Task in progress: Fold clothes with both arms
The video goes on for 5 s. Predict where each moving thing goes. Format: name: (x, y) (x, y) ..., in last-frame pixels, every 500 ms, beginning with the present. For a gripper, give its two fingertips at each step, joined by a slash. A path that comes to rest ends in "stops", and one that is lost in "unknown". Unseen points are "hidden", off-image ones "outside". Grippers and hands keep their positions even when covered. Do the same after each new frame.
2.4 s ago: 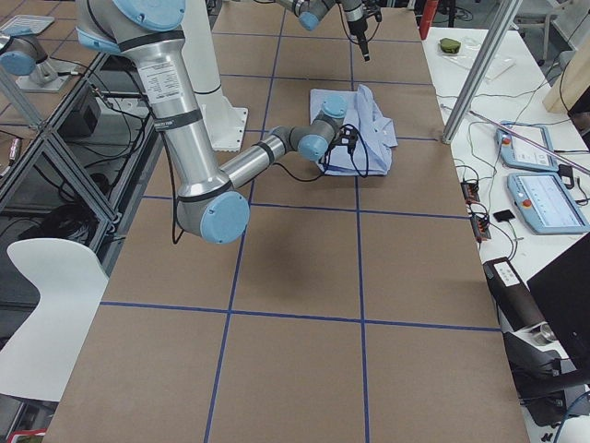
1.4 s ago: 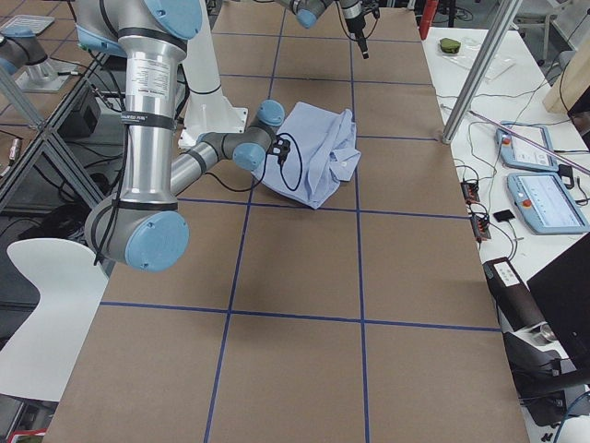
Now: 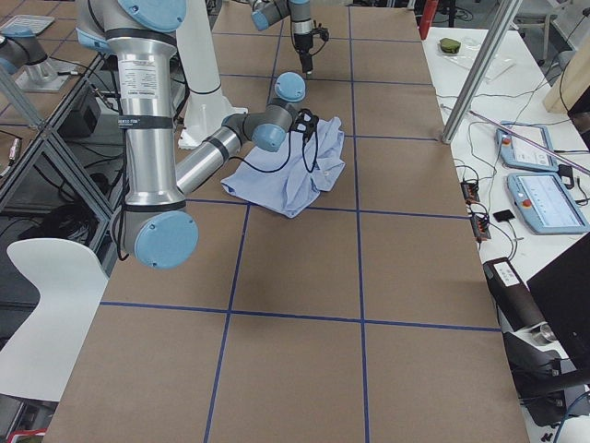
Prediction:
light blue shirt: (289, 167) (289, 167) (289, 167) (289, 167) (291, 166) (302, 159) (314, 152) (326, 145) (336, 144) stops
robot's left gripper: (306, 74)/(310, 80) (280, 99)/(285, 107) (282, 106)/(287, 114) (283, 108)/(288, 115) (286, 110)/(290, 115) (294, 110)/(294, 110) (322, 97)/(323, 97) (359, 96)/(359, 96) (384, 105)/(384, 105) (389, 107)/(389, 108) (385, 103)/(390, 104)
robot's right gripper: (285, 128)/(275, 149) (304, 120)/(296, 142) (307, 119)/(299, 141) (308, 118)/(300, 141) (309, 118)/(301, 141) (310, 119)/(302, 142) (311, 119)/(303, 142) (312, 119)/(303, 141) (312, 119)/(304, 142) (315, 118)/(306, 141) (323, 117)/(316, 139)

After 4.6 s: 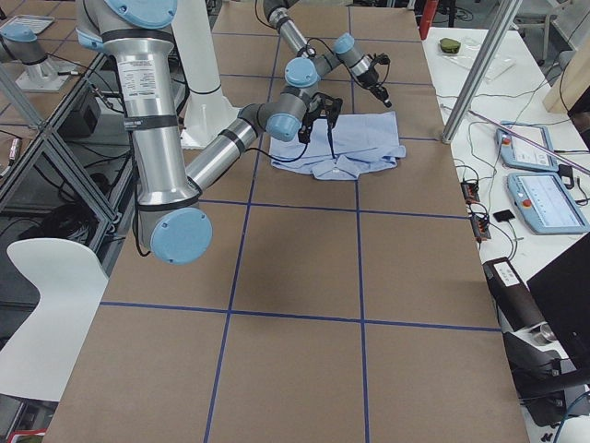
robot's left gripper: (389, 107)/(390, 107) (380, 100)/(386, 102) (362, 84)/(369, 87) (358, 78)/(363, 81) (358, 78)/(363, 81) (357, 78)/(363, 82) (357, 79)/(363, 82) (357, 78)/(362, 81) stops
robot's right gripper: (317, 118)/(308, 140) (323, 118)/(317, 140) (327, 121)/(325, 141) (329, 127)/(331, 142) (322, 143)/(326, 156) (320, 149)/(323, 162) (321, 159)/(326, 171) (322, 172)/(327, 184) (324, 155)/(331, 169) (333, 148)/(340, 162) (342, 152)/(350, 166)

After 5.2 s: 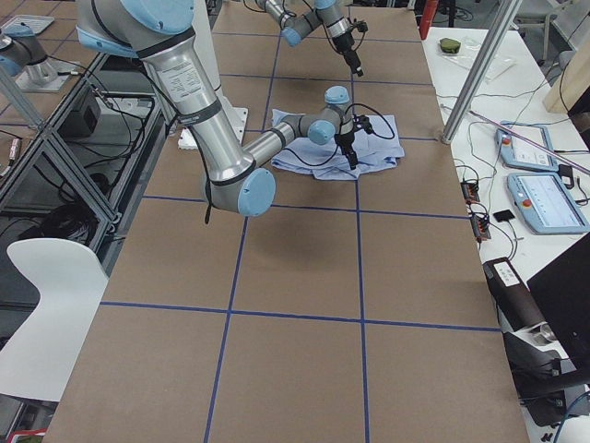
robot's left gripper: (356, 74)/(361, 77) (356, 74)/(361, 77) (356, 75)/(361, 77) (356, 75)/(361, 78) (333, 81)/(337, 85) (299, 92)/(303, 96) (277, 104)/(283, 110) (272, 111)/(277, 118) stops
robot's right gripper: (345, 155)/(353, 169) (351, 161)/(360, 174) (360, 168)/(370, 180) (365, 173)/(377, 186) (354, 159)/(364, 175) (333, 152)/(336, 172) (325, 150)/(326, 171) stops

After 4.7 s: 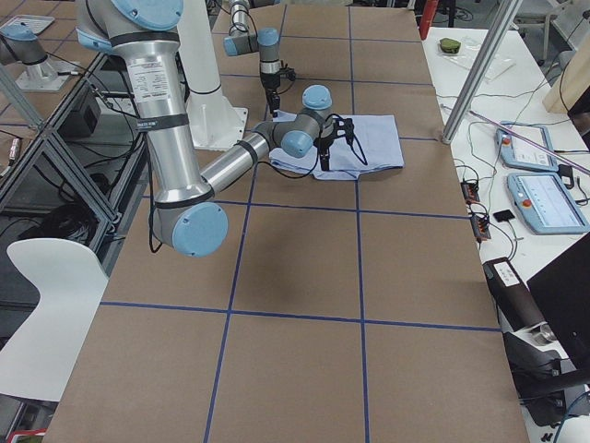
robot's right gripper: (325, 149)/(326, 170) (326, 150)/(326, 170) (325, 150)/(326, 170) (323, 149)/(323, 169) (304, 136)/(298, 156) (283, 133)/(272, 150) (274, 136)/(263, 150) (278, 140)/(266, 153) (282, 143)/(270, 155) (279, 148)/(266, 160) (277, 150)/(264, 161)

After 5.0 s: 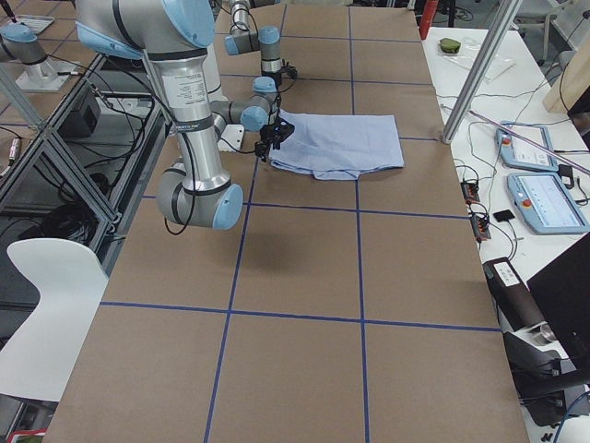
light blue shirt: (336, 145) (336, 145) (336, 145) (336, 145) (335, 145) (334, 145) (334, 146) (328, 144) (321, 141) (314, 139) (304, 136)
robot's left gripper: (276, 115)/(276, 115) (276, 115)/(276, 115) (276, 115)/(276, 116) (276, 115)/(276, 116) (276, 116)/(276, 116) (275, 116)/(275, 116) (276, 116)/(276, 116) (276, 114)/(276, 115) (265, 101)/(265, 101) (254, 93)/(254, 93) (246, 81)/(246, 81)
robot's right gripper: (277, 150)/(264, 161) (277, 151)/(265, 162) (276, 153)/(265, 162) (275, 153)/(264, 163) (274, 155)/(263, 164) (273, 156)/(264, 163) (269, 157)/(269, 158) (269, 151)/(268, 152) (263, 140)/(263, 140) (253, 124)/(253, 125) (246, 114)/(245, 114)

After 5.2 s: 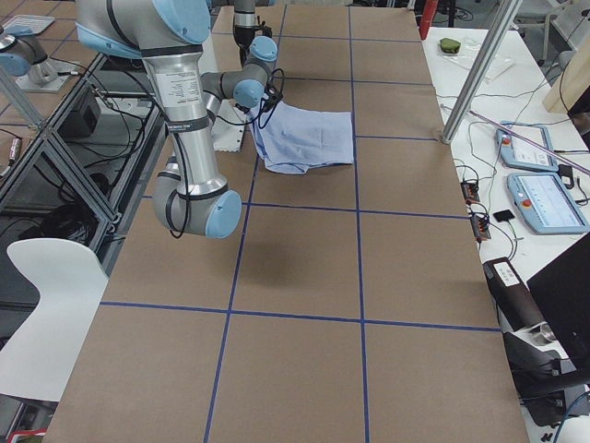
light blue shirt: (301, 136) (306, 137) (311, 137) (316, 137) (321, 138) (324, 139) (328, 139) stops
robot's left gripper: (245, 79)/(246, 79) (258, 76)/(258, 76) (287, 78)/(287, 78) (306, 91)/(306, 91) (320, 94)/(320, 94) (332, 98)/(332, 98) (341, 98)/(341, 98) (344, 96)/(347, 98) (343, 84)/(351, 88) (340, 59)/(344, 65) (347, 29)/(347, 37)
robot's right gripper: (247, 112)/(246, 113) (271, 112)/(271, 113) (306, 117)/(305, 117) (324, 121)/(324, 121) (334, 127)/(334, 127) (339, 132)/(339, 133) (346, 133)/(345, 134) (353, 123)/(347, 133) (355, 117)/(346, 132) (363, 136)/(357, 155) (367, 167)/(367, 188)

